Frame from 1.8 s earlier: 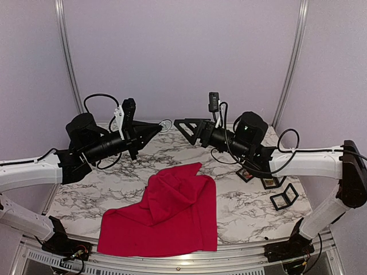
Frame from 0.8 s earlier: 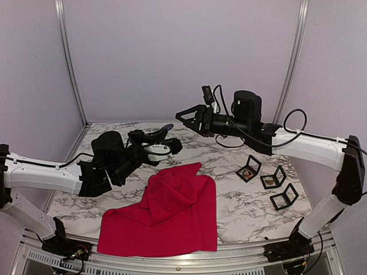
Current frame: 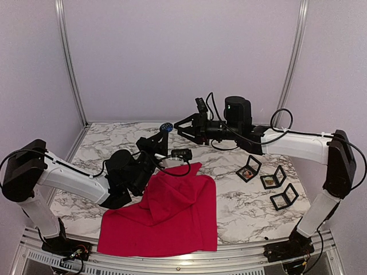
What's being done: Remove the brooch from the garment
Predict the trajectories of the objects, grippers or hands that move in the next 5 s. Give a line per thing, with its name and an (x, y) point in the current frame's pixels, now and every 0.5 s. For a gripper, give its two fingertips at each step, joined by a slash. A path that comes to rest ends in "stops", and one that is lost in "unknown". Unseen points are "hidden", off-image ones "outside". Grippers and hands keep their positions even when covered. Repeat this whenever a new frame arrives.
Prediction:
round blue brooch: (166, 128) (167, 129) (167, 130) (167, 131) (166, 131) (168, 132) (181, 133) (201, 144) (231, 168) (254, 181) (269, 186)
robot's left gripper: (167, 132)/(167, 132) (167, 134)/(167, 134) (168, 135)/(168, 135) (168, 135)/(168, 135) (167, 136)/(168, 136) (163, 125)/(170, 145) (146, 120)/(162, 140) (129, 119)/(154, 137) (118, 123)/(141, 133) (121, 127)/(143, 135) (121, 130)/(143, 137)
robot's right gripper: (175, 126)/(179, 132) (173, 128)/(175, 132) (173, 127)/(174, 130) (172, 129)/(173, 130) (172, 130)/(172, 130) (172, 131)/(172, 131) (186, 129)/(186, 129) (205, 141)/(205, 141) (234, 165)/(234, 165) (258, 178)/(258, 178) (277, 184)/(277, 184)

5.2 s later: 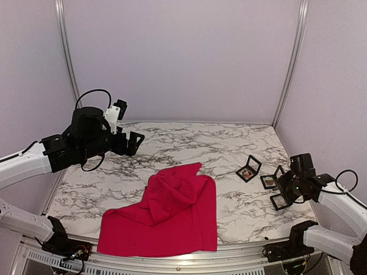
round blue brooch: (276, 188) (279, 196) (279, 199) stops
robot's left gripper: (122, 130)/(143, 137) (122, 131)/(144, 138) (123, 132)/(144, 139) (123, 132)/(144, 139) (123, 132)/(145, 139) (123, 133)/(145, 140) (124, 133)/(145, 140) (124, 133)/(145, 140) (125, 134)/(146, 141) (126, 135)/(147, 142) (131, 137)/(152, 140)
robot's right gripper: (280, 186)/(280, 186) (280, 194)/(280, 194) (282, 193)/(282, 193) (282, 195)/(282, 195) (283, 196)/(283, 196) (283, 195)/(283, 196) (282, 196)/(284, 200) (280, 196)/(285, 204) (276, 184)/(288, 202) (272, 176)/(286, 193) (264, 157)/(282, 171)

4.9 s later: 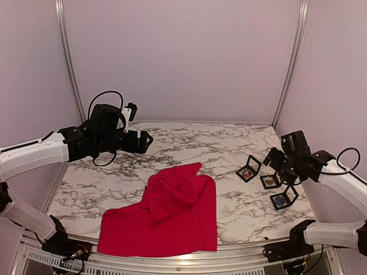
red T-shirt: (167, 217) (167, 217) (167, 217) (167, 217) (167, 217) (167, 217) (166, 214) (164, 210) (160, 202) (153, 198) (156, 200)
robot's left gripper: (130, 136)/(152, 140) (133, 146)/(155, 149) (137, 160)/(157, 162) (145, 168)/(160, 169) (162, 163)/(175, 164) (178, 163)/(191, 167) (182, 169)/(182, 169) (169, 143)/(169, 143) (144, 127)/(144, 127) (132, 121)/(132, 121) (157, 128)/(158, 128)
robot's right gripper: (266, 160)/(283, 174) (238, 147)/(259, 156) (210, 158)/(232, 163) (196, 166)/(215, 168) (191, 163)/(204, 164) (194, 170)/(207, 170) (191, 168)/(203, 168) (184, 173)/(195, 171) (190, 175)/(190, 175) (195, 164)/(195, 164) (188, 170)/(188, 170)

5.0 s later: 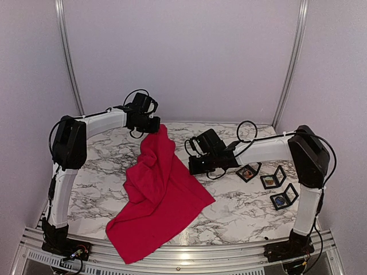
red T-shirt: (156, 200) (157, 199) (158, 199) (165, 196) (164, 195) (163, 194) (157, 190) (154, 183) (154, 183) (153, 183) (150, 185)
robot's left gripper: (156, 128)/(156, 128) (141, 128)/(157, 127) (113, 153)/(126, 149) (117, 187)/(126, 181) (127, 185)/(129, 184) (111, 162)/(111, 162) (93, 141)/(93, 141) (95, 127)/(104, 124) (87, 154)/(97, 151) (92, 158)/(92, 158) (72, 164)/(72, 163)
robot's right gripper: (189, 169)/(189, 169) (184, 183)/(184, 183) (191, 185)/(191, 185) (204, 182)/(204, 182) (204, 182)/(204, 182) (205, 183)/(205, 183) (205, 183)/(205, 183) (208, 180)/(208, 180) (210, 180)/(210, 180) (209, 180)/(209, 180) (208, 189)/(208, 189)

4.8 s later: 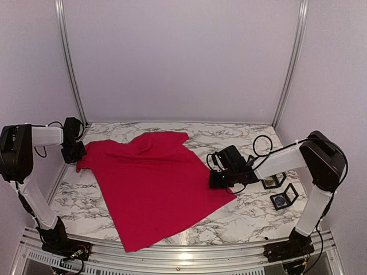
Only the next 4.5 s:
robot's left gripper: (77, 158)/(77, 158) (75, 159)/(83, 156) (123, 132)/(130, 130) (140, 137)/(144, 136) (145, 133)/(149, 131) (147, 126)/(151, 122) (146, 115)/(155, 106) (132, 104)/(145, 96) (108, 118)/(125, 113) (94, 128)/(113, 125)
robot's right gripper: (209, 184)/(209, 184) (208, 195)/(208, 195) (210, 196)/(211, 196) (200, 181)/(207, 181) (199, 172)/(206, 172) (202, 169)/(208, 169) (200, 166)/(212, 167) (197, 149)/(217, 151) (207, 130)/(227, 134) (234, 129)/(255, 135)

